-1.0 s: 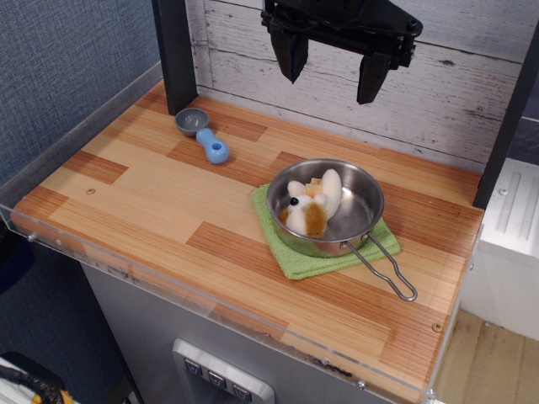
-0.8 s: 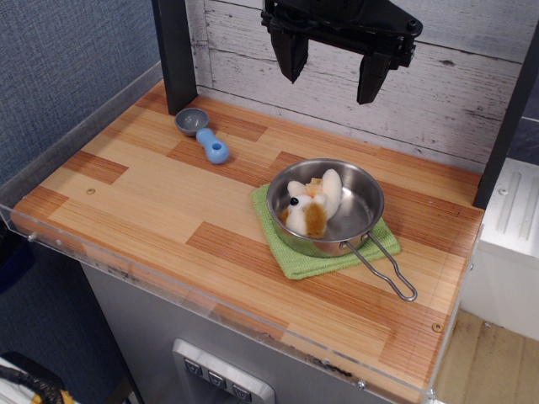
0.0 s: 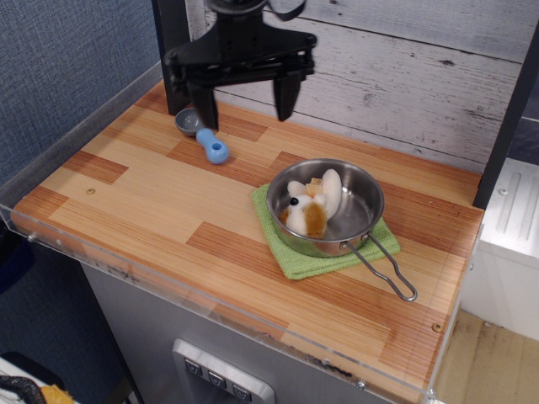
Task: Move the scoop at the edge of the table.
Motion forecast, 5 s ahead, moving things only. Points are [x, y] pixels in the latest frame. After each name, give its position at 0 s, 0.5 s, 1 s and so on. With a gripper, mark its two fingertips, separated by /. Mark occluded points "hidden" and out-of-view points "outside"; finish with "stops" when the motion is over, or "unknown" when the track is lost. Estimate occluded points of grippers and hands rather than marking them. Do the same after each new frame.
gray scoop with blue handle: [202, 136] [202, 136] [202, 136] [203, 134] [205, 133] [210, 130] [219, 126] [203, 109] [120, 124] [80, 143] [77, 178]
black robot gripper: [212, 131]/[283, 120] [216, 150]/[276, 128] [216, 162]/[267, 141] [210, 166]/[259, 148] [204, 170]/[251, 155] [213, 165]/[249, 155] [222, 159]/[252, 153] [202, 146]/[237, 141] [115, 164]/[156, 158] [75, 184]/[115, 176] [74, 217]/[111, 209]

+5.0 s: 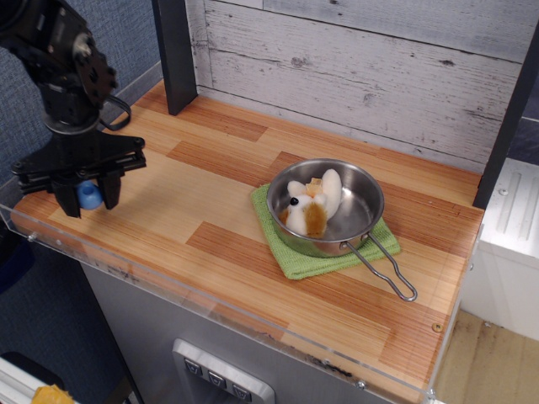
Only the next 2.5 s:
gray scoop with blue handle: [77, 178] [93, 184] [99, 187] stops
black robot gripper: [74, 217]/[111, 209] [92, 222]/[129, 213] [104, 226]/[142, 212] [95, 219]/[153, 199] [93, 161]/[157, 142] [113, 85]/[183, 70]

